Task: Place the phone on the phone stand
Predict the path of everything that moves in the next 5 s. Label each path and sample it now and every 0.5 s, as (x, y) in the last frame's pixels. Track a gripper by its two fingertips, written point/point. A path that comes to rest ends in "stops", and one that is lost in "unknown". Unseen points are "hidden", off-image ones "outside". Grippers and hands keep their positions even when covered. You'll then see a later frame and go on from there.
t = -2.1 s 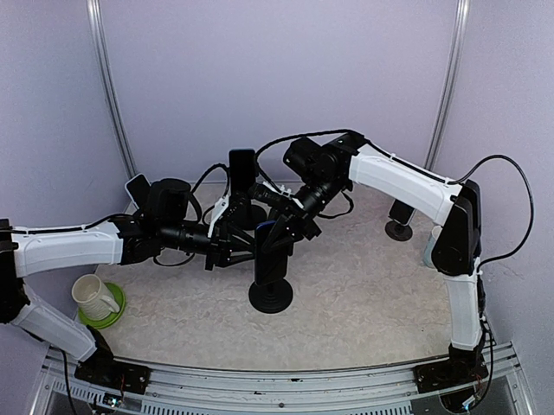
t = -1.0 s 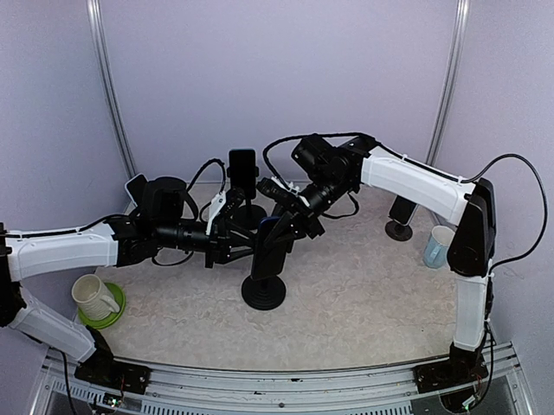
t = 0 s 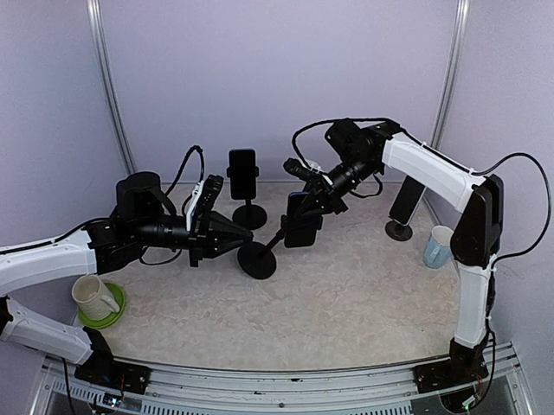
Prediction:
black phone with blue edge: (302, 220) (288, 222) (274, 227) (268, 228) (266, 227) (264, 229) (262, 230) (260, 232) (256, 235) stops
black clamp phone stand with round base: (275, 244) (273, 251) (269, 258) (265, 260) (264, 260) (263, 261) (262, 262) (261, 264) (258, 267) stops
robot's left gripper: (252, 236)/(252, 238) (250, 227)/(252, 240) (245, 223)/(252, 240) (239, 222)/(248, 241) (234, 217)/(247, 239) (235, 218)/(249, 240) (245, 231)/(251, 240) (246, 232)/(249, 238) (240, 237)/(243, 244) (241, 239)/(244, 246) (242, 242)/(244, 248)
robot's right gripper: (295, 218)/(294, 216) (282, 218)/(281, 216) (267, 225)/(266, 223) (261, 224)/(260, 223) (259, 225)/(258, 223) (256, 226)/(255, 224) (255, 227)/(254, 226) (254, 228)/(253, 226) (249, 230)/(248, 228) (250, 232)/(247, 224) (255, 232)/(249, 213)

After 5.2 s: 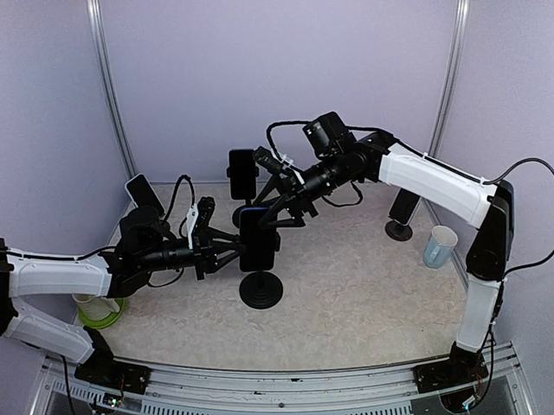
black phone with blue edge: (258, 239) (258, 234) (256, 234) (256, 235) (257, 236) (257, 237) (259, 240) (257, 241) (256, 239) (280, 215) (309, 177)
black clamp phone stand with round base: (261, 271) (261, 269) (261, 268) (261, 269) (262, 272) (263, 274) (264, 276) (263, 276) (264, 277) (284, 256) (310, 216)
robot's left gripper: (241, 241)/(244, 248) (241, 237)/(244, 242) (240, 239)/(243, 244) (241, 240)/(243, 245) (242, 241)/(244, 246) (243, 243)/(245, 247) (244, 245)/(247, 250) (244, 237)/(250, 245) (233, 220)/(245, 237) (212, 206)/(223, 225) (206, 213)/(217, 231)
robot's right gripper: (261, 225)/(257, 206) (283, 232)/(281, 214) (281, 246)/(280, 232) (273, 246)/(273, 239) (274, 244)/(273, 239) (275, 245)/(274, 241) (277, 249)/(275, 245) (273, 250)/(272, 245) (274, 246)/(273, 241) (298, 221)/(298, 217) (325, 181)/(326, 178)

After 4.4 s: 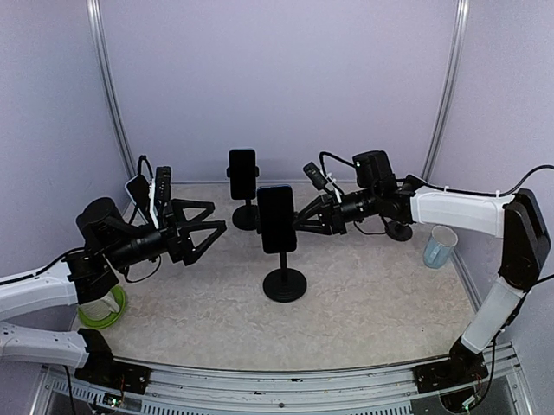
black phone with blue edge: (277, 220) (308, 179) (318, 163) (320, 163) (322, 168) stops
black clamp phone stand with round base: (281, 260) (309, 218) (317, 200) stops
robot's left gripper: (213, 206)/(224, 225) (207, 213)/(218, 231) (200, 213)/(211, 231) (193, 212)/(202, 230) (191, 211)/(200, 230) (192, 213)/(200, 231) (191, 213)/(200, 231) (188, 211)/(202, 225) (175, 218)/(199, 224) (159, 238)/(187, 242) (143, 254)/(171, 254)
robot's right gripper: (295, 224)/(295, 221) (323, 186)/(324, 183) (333, 169)/(333, 166) (336, 169)/(336, 166) (336, 174)/(335, 171) (335, 174)/(335, 171) (336, 175)/(337, 165) (347, 179)/(353, 163) (367, 189)/(384, 175) (379, 230)/(401, 222) (386, 248)/(411, 242)

